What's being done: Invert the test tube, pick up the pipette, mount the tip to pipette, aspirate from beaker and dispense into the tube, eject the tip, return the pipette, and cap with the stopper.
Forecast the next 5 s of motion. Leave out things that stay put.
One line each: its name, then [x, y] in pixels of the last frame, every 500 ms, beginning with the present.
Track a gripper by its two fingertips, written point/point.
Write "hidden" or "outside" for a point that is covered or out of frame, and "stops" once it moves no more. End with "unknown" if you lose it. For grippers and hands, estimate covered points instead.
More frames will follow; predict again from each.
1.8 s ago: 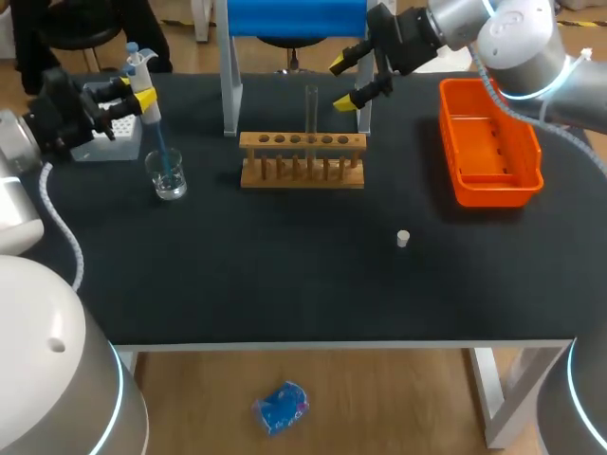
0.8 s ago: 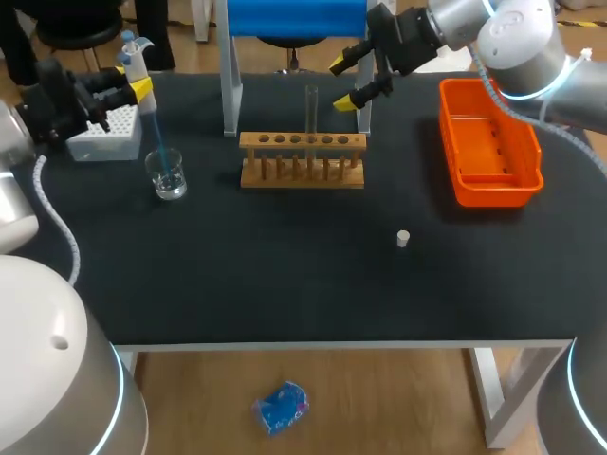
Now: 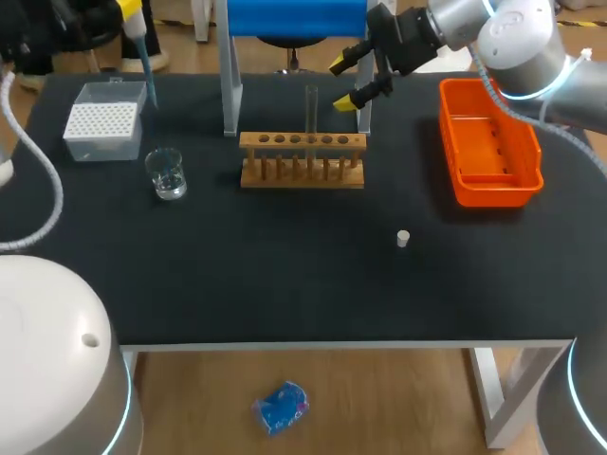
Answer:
white pipette with blue tip: [136, 25] [148, 19] [161, 13] [233, 22] [308, 24] [321, 25] [334, 26] [323, 29] [319, 32] [318, 31] [317, 28]

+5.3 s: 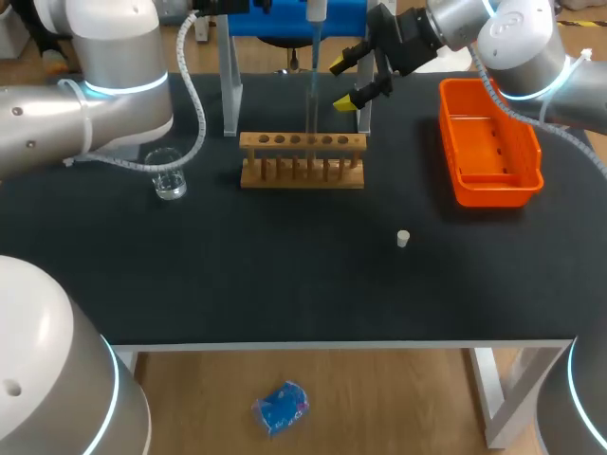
robot's left gripper: outside outside outside outside outside outside outside outside outside/[325, 4] [321, 3]/[326, 10] [320, 5]/[325, 12]

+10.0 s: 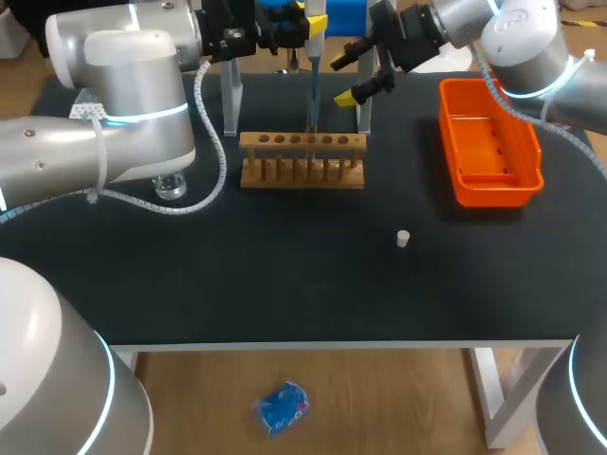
robot's right gripper: [334, 101]/[330, 70] [359, 71]/[353, 36] [370, 49]/[364, 11] [373, 35]/outside outside outside outside outside outside outside outside

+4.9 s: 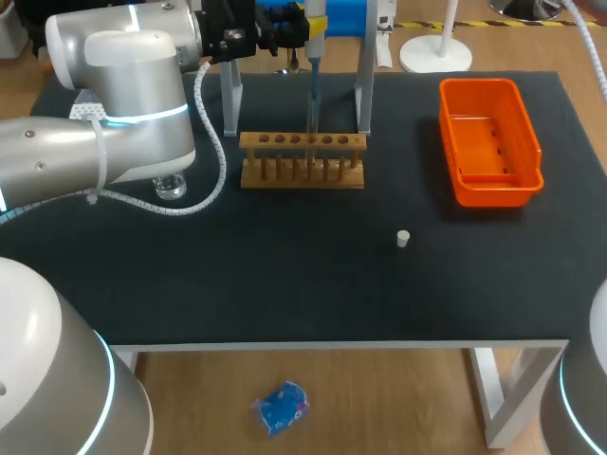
robot's right gripper: outside outside outside outside outside outside outside outside outside outside [401, 29]/outside

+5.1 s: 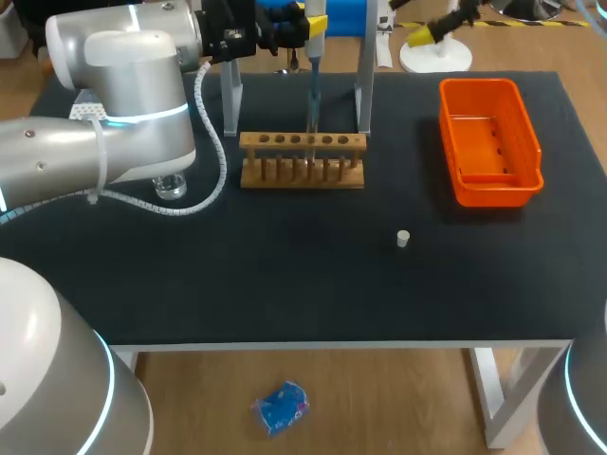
white pipette with blue tip: [315, 39] [315, 39] [315, 39] [315, 39] [315, 39] [316, 38] [317, 35] [317, 33] [316, 30] stops
robot's left gripper: [321, 11]/[326, 18] [321, 11]/[326, 18] [321, 11]/[326, 18] [321, 11]/[326, 18] [321, 11]/[326, 18] [321, 9]/[327, 17] [323, 4]/[328, 12] outside/[327, 5] outside outside outside
robot's right gripper: [403, 44]/[386, 11] [399, 58]/[393, 20] [379, 93]/[376, 61] [363, 108]/[360, 77] [358, 113]/[354, 81] stops

